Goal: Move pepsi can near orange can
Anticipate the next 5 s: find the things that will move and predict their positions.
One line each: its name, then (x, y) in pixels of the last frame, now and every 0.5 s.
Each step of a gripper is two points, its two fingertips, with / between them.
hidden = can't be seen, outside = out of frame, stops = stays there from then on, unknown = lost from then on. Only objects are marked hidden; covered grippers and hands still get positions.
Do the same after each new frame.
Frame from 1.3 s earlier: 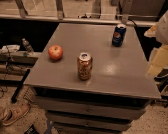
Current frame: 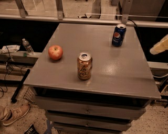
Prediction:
blue pepsi can: (119, 35) (119, 35) (119, 35) (119, 35) (119, 35) (119, 35) (119, 35) (118, 35) (119, 34) (121, 34) (122, 37)
robot gripper: (151, 52)/(161, 41) (148, 50)/(157, 42) (145, 48)/(152, 42) (134, 43)/(142, 36) (123, 38)/(132, 29) (114, 35)/(124, 26) (110, 35)/(119, 26) (110, 36)/(116, 27) (113, 34)/(117, 26) (116, 34)/(120, 26) (117, 37)/(122, 27)

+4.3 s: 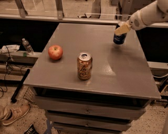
blue pepsi can: (121, 33) (122, 36) (123, 38) (122, 43) (117, 52) (112, 59) (106, 64) (103, 65) (101, 65) (99, 65) (99, 65)
robot gripper: (115, 33)/(120, 25) (116, 36)/(121, 27) (117, 39)/(123, 28) (117, 45)/(122, 32) (113, 55)/(115, 41) (109, 63)/(109, 48) (104, 68)/(103, 52) (101, 69)/(100, 53) (98, 69)/(97, 54) (97, 69)/(96, 53) (96, 68)/(95, 53)

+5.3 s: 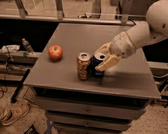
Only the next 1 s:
robot gripper: (96, 68)/(95, 53) (102, 73)/(97, 48) (108, 77)/(99, 43)

